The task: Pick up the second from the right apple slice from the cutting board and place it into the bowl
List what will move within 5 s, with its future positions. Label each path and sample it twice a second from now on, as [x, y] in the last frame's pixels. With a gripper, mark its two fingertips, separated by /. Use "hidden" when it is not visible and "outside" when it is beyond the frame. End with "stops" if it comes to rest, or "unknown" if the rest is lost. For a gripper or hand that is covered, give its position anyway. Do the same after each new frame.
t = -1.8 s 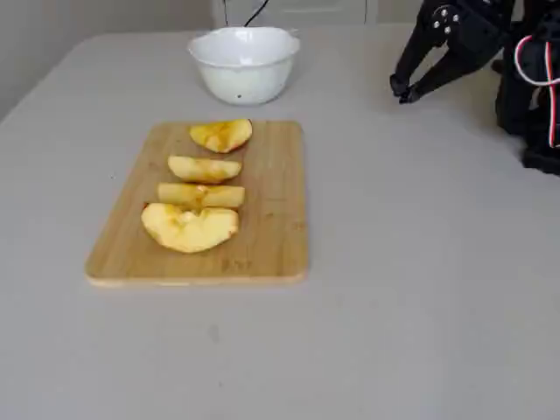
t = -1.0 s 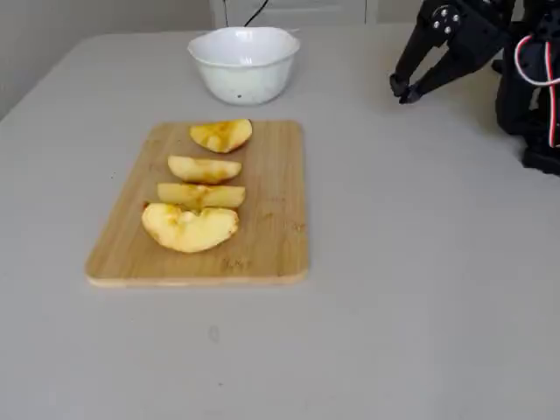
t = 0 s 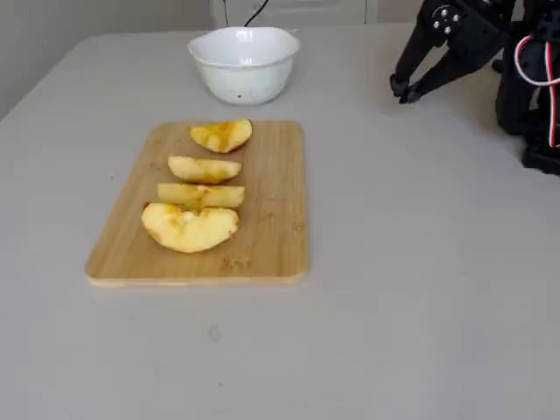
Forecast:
apple slice: [205, 170] [205, 170] [205, 170] [205, 170] [205, 170] [205, 170] [210, 161] [198, 154] hidden hidden hidden
black robot gripper: [396, 94]/[402, 102] [384, 100]/[402, 107] [335, 89]/[363, 84] [262, 104]/[300, 87] [192, 150]/[235, 127] [185, 182]/[226, 158] [201, 179]/[221, 157] [185, 172]/[210, 151] outside outside outside

